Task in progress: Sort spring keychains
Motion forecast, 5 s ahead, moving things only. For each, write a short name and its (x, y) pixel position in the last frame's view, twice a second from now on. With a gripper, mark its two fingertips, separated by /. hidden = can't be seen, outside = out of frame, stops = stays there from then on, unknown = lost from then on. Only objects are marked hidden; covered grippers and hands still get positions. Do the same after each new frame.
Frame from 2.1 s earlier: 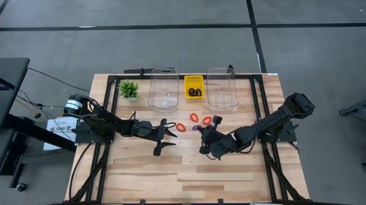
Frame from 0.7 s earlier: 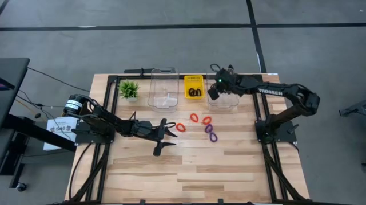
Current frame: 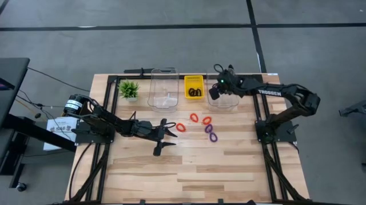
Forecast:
robot's right gripper: (218, 86)/(218, 86) (218, 87)/(218, 87) (218, 87)/(218, 87) (217, 88)/(219, 87) (216, 87)/(218, 86) (215, 87)/(217, 86) (205, 89)/(207, 87) (196, 113)/(197, 111) (205, 146)/(206, 143) (209, 143)/(209, 141) (215, 137)/(216, 135)

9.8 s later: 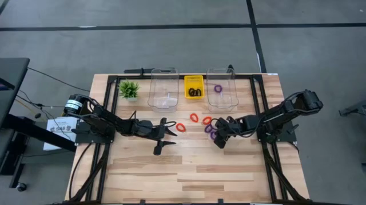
purple spring coil ring: (214, 136) (212, 140) (208, 142) (203, 132) (200, 123) (204, 110) (210, 98) (215, 95) (217, 96) stops
robot's right gripper: (216, 135)/(217, 134) (214, 138)/(214, 138) (209, 141)/(209, 141) (207, 133)/(207, 133) (200, 119)/(201, 119) (204, 110)/(205, 110) (212, 98)/(212, 98) (216, 91)/(216, 91) (220, 94)/(220, 94) (219, 94)/(221, 93) (213, 89)/(215, 88)

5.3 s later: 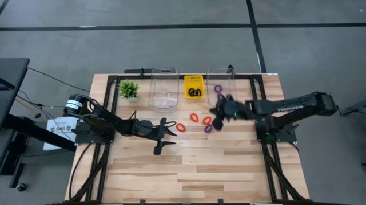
purple spring coil ring: (209, 129) (209, 129) (209, 129) hidden hidden (206, 137) (203, 139) (203, 130) (208, 112) hidden hidden
robot's right gripper: (209, 110)/(210, 109) (208, 134)/(208, 134) (207, 134)/(208, 132) (206, 134)/(207, 131) (206, 134)/(207, 131) (206, 138)/(206, 138) (206, 144)/(206, 144) (206, 131)/(206, 131) (210, 115)/(210, 115) (214, 100)/(214, 99) (214, 92)/(214, 92)

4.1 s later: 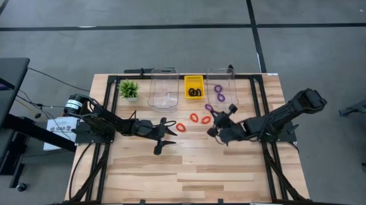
robot's right gripper: (211, 111)/(211, 111) (215, 97)/(215, 97) (216, 92)/(216, 92) (218, 94)/(219, 93) (217, 95)/(219, 93) (208, 90)/(209, 89) (199, 114)/(199, 112) (203, 141)/(203, 138) stops

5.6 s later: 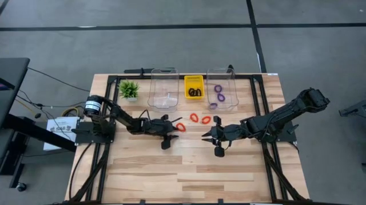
red spring coil ring: (181, 128) (181, 128) (181, 128) (181, 129) (181, 134) (181, 145) (181, 145) (180, 138) (176, 126) (169, 117) (163, 108)
robot's left gripper: (178, 130)/(179, 136) (180, 126)/(181, 132) (179, 128)/(179, 135) (178, 133)/(178, 136) (180, 137)/(180, 138) (181, 147)/(181, 148) (181, 148)/(180, 149) (181, 137)/(181, 139) (180, 131)/(180, 133) (174, 121)/(174, 123) (164, 110)/(164, 111)

